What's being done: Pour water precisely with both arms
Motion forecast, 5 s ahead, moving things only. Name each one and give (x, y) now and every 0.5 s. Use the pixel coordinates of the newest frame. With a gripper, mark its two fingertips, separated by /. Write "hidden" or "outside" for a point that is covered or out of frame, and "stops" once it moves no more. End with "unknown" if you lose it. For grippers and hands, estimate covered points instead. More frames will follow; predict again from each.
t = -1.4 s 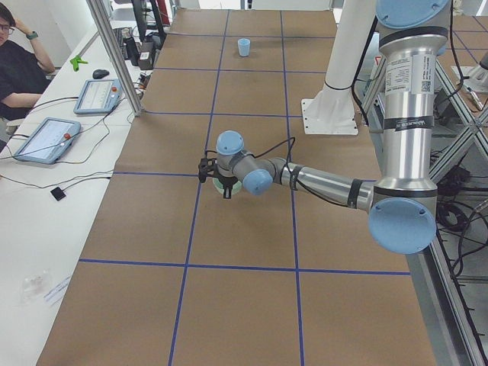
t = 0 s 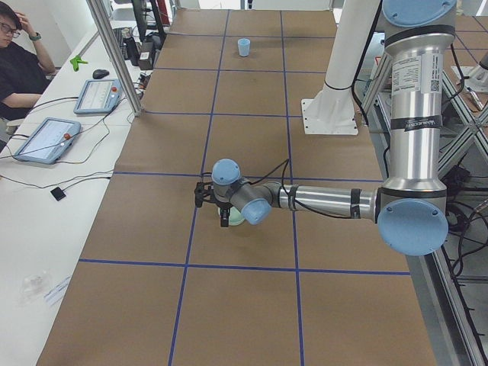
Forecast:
robot's left gripper: (225, 223)/(227, 202) (209, 210)/(214, 189) (183, 218)/(193, 197) (192, 244)/(200, 219) (201, 266)/(208, 240) (202, 271)/(210, 244) (202, 264)/(209, 238) stops

